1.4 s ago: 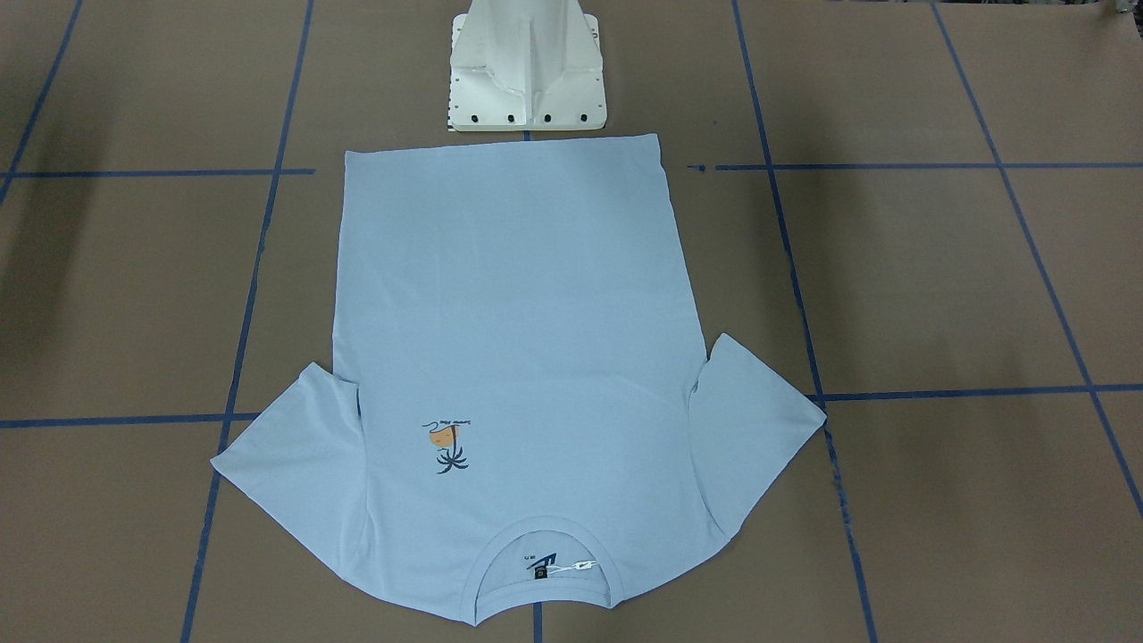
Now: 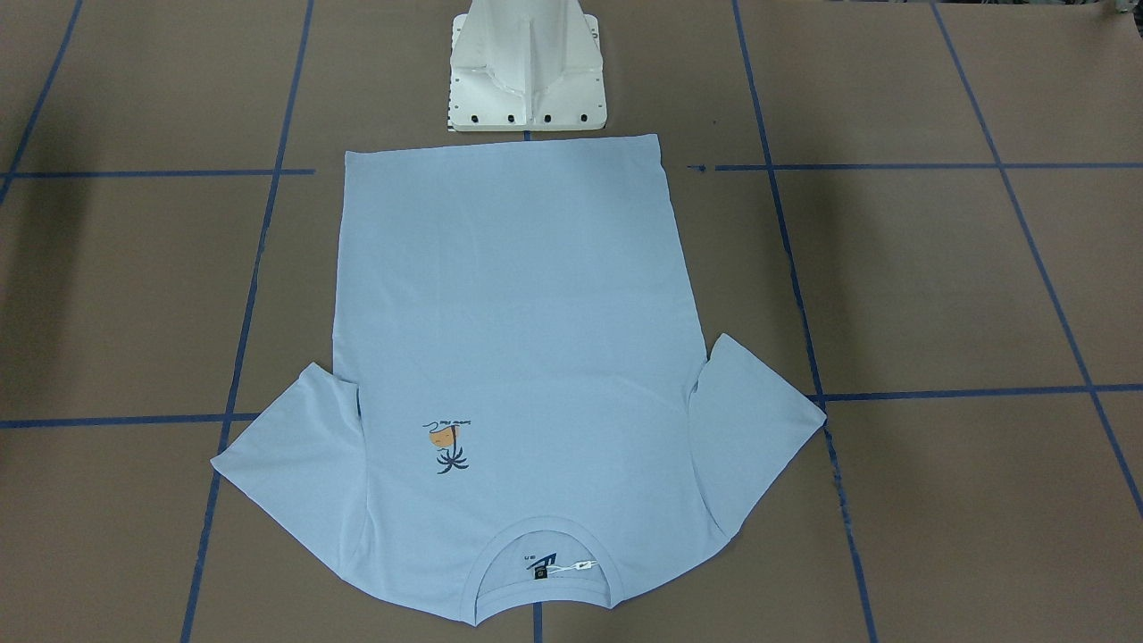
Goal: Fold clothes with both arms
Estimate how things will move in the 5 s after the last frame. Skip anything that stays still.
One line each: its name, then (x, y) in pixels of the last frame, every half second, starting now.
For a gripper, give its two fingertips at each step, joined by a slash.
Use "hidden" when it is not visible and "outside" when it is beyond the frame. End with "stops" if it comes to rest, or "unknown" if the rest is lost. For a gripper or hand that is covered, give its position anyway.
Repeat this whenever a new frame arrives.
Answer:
robot's right gripper: outside outside (120, 406)/(45, 423) (222, 457)/(170, 468) (240, 452)/(209, 458) (241, 452)/(214, 457) (234, 457)/(209, 462) (228, 467)/(228, 467) (286, 469)/(285, 469) (368, 433)/(368, 433) (411, 453)/(411, 453)

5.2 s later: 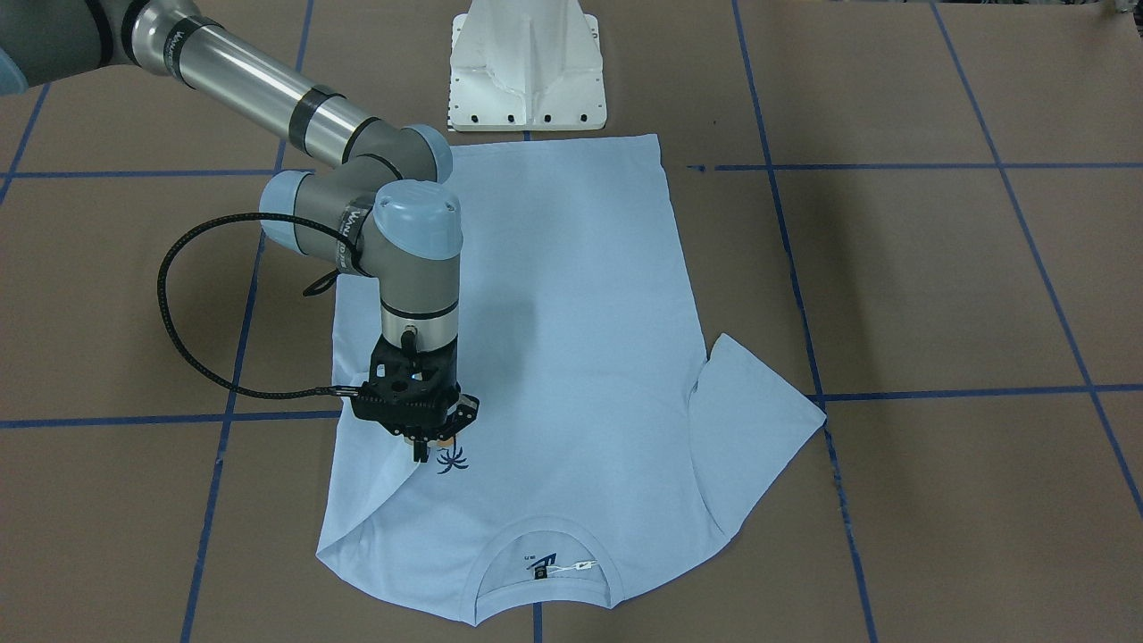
robot's left gripper: outside outside outside outside/(1103, 299) (1023, 393)/(951, 371) (884, 425)/(833, 415) (851, 424)/(810, 419) (837, 421)/(801, 416) (828, 420)/(802, 416) (812, 418)/(810, 418) (774, 411)/(773, 410)
robot's right gripper: (422, 457)/(422, 457) (467, 446)/(432, 443) (435, 431)/(357, 433) (210, 424)/(115, 444) outside outside stops

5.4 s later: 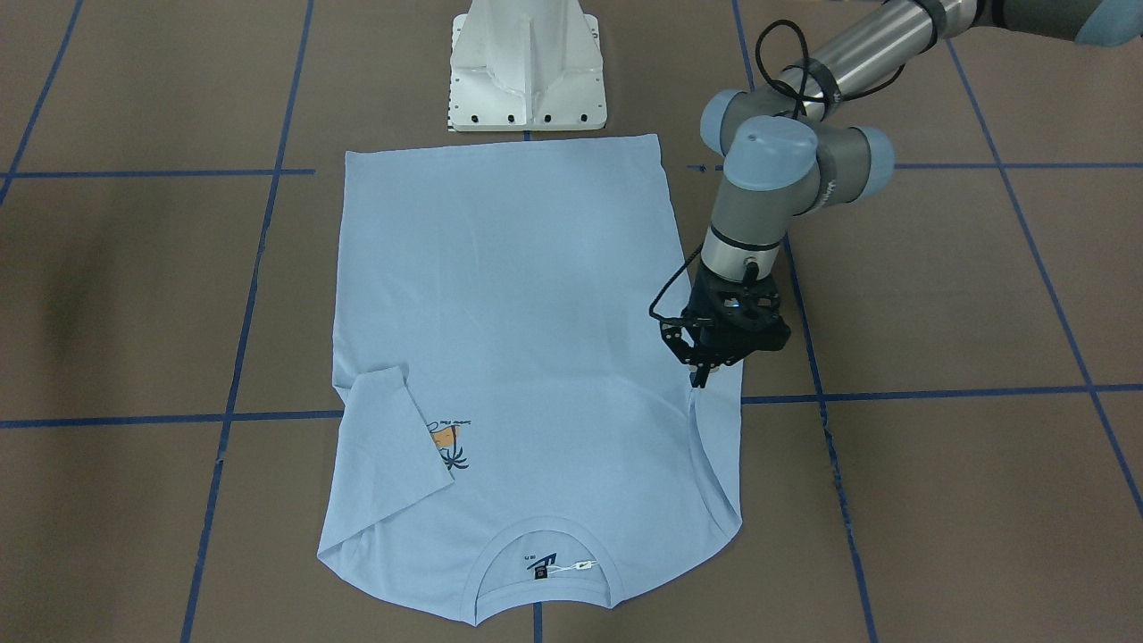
robot's left gripper: (701, 386)/(700, 386) (642, 398)/(641, 398) (637, 408)/(636, 408) (640, 397)/(602, 395) (673, 345)/(607, 336) (676, 270)/(614, 255) (678, 206)/(620, 192) (657, 152)/(612, 146) (661, 140)/(633, 140) (666, 143)/(639, 145) (664, 145)/(640, 146)
robot's right gripper: outside outside outside outside (125, 302)/(44, 314) (217, 226)/(159, 235) (281, 190)/(232, 189) (337, 163)/(299, 157) (352, 156)/(316, 149) stops

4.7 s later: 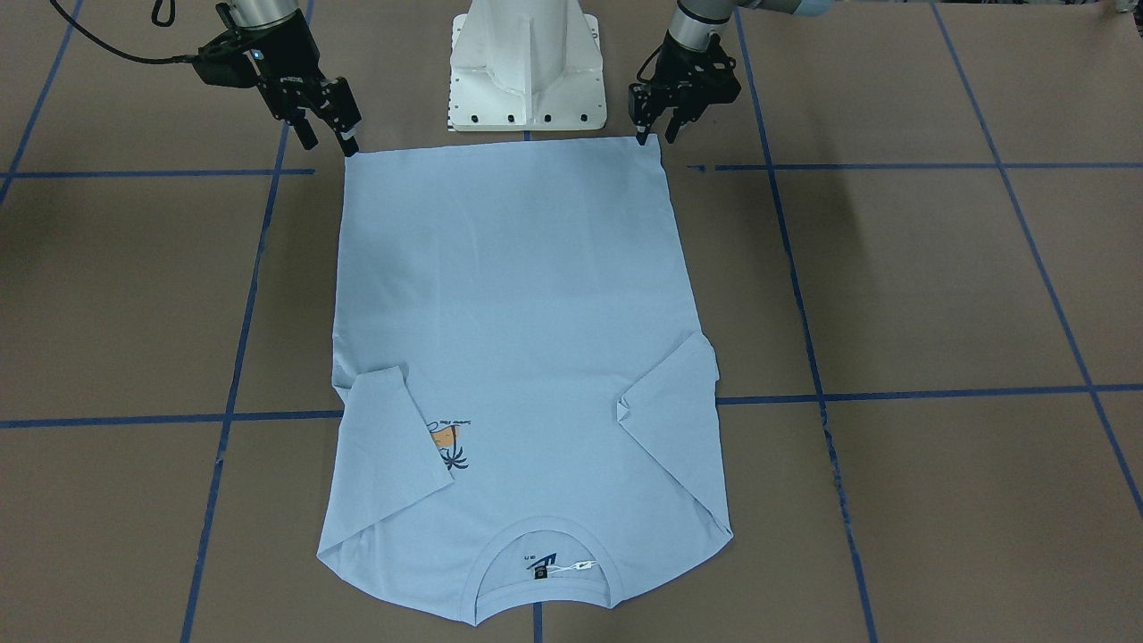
robot's left gripper: (666, 144)/(639, 146) (662, 145)/(641, 146) (659, 142)/(637, 143) (657, 143)/(639, 144) (657, 144)/(640, 145) (649, 144)/(647, 144) (645, 143)/(644, 143) stops
robot's right gripper: (353, 157)/(315, 150) (353, 156)/(315, 150) (353, 156)/(315, 150) (353, 158)/(315, 151) (353, 159)/(315, 152) (353, 161)/(315, 155) (355, 165)/(314, 158) (363, 163)/(317, 156) (362, 156)/(328, 148) (354, 157)/(335, 153) (361, 158)/(342, 153)

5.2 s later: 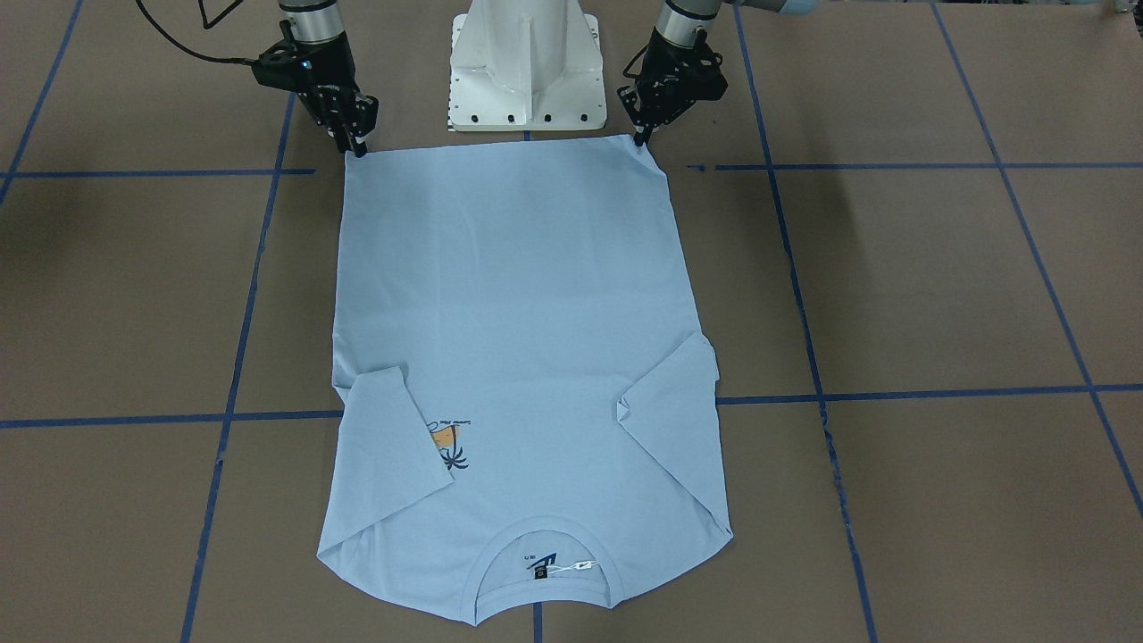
light blue T-shirt: (521, 377) (521, 376) (521, 362) (520, 319) (520, 277) (520, 298) (523, 339) (525, 376) (528, 383) stops
robot's left gripper: (639, 147)/(638, 147) (638, 147)/(638, 147) (637, 129)/(636, 129) (643, 52)/(643, 52) (659, 16)/(658, 16) (679, 82)/(678, 81) (694, 190)/(693, 190) (699, 323)/(698, 323) (715, 409)/(714, 409) (720, 429)/(719, 429) (721, 429)/(720, 429)
robot's right gripper: (363, 158)/(346, 154) (356, 158)/(356, 158) (352, 141)/(352, 141) (356, 59)/(356, 59) (355, 37)/(355, 37) (338, 96)/(338, 96) (327, 227)/(327, 227) (347, 337)/(347, 337) (345, 401)/(345, 401) (330, 429)/(330, 429) (304, 449)/(304, 449)

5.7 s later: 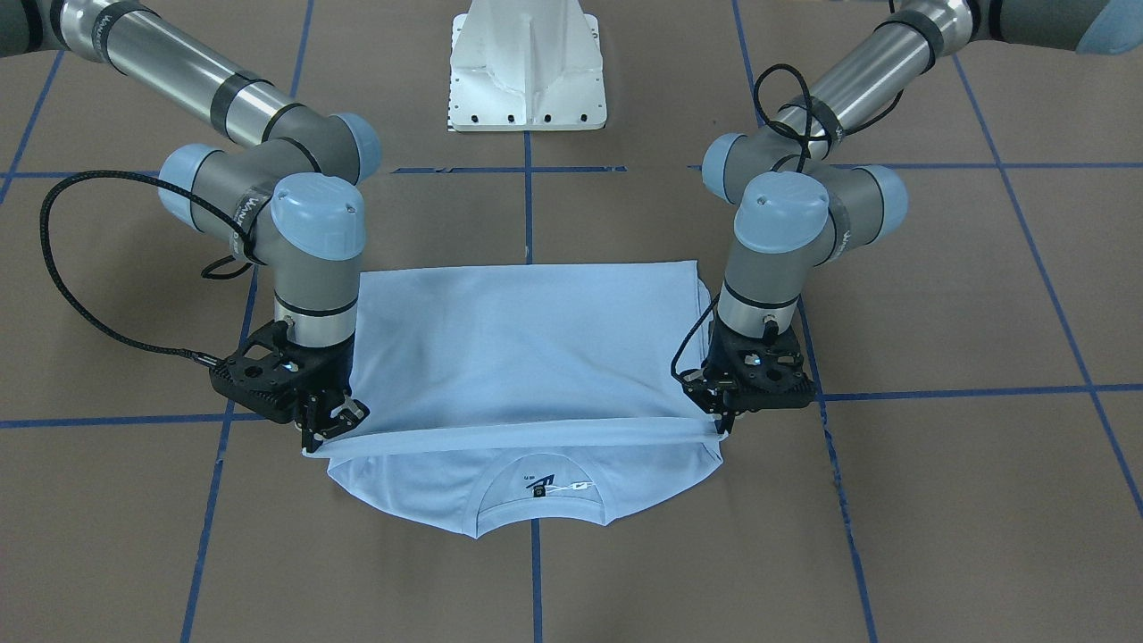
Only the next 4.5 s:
robot's left gripper: (723, 430)/(722, 430) (721, 428)/(720, 428) (729, 424)/(706, 423) (766, 371)/(700, 361) (758, 293)/(699, 283) (717, 273)/(687, 270) (708, 269)/(681, 266) (701, 266)/(678, 263) (691, 265)/(689, 265) (705, 272)/(705, 272)
robot's right gripper: (314, 447)/(314, 447) (329, 445)/(329, 445) (342, 449)/(314, 440) (319, 438)/(243, 430) (305, 425)/(227, 422) (302, 424)/(224, 421) stops

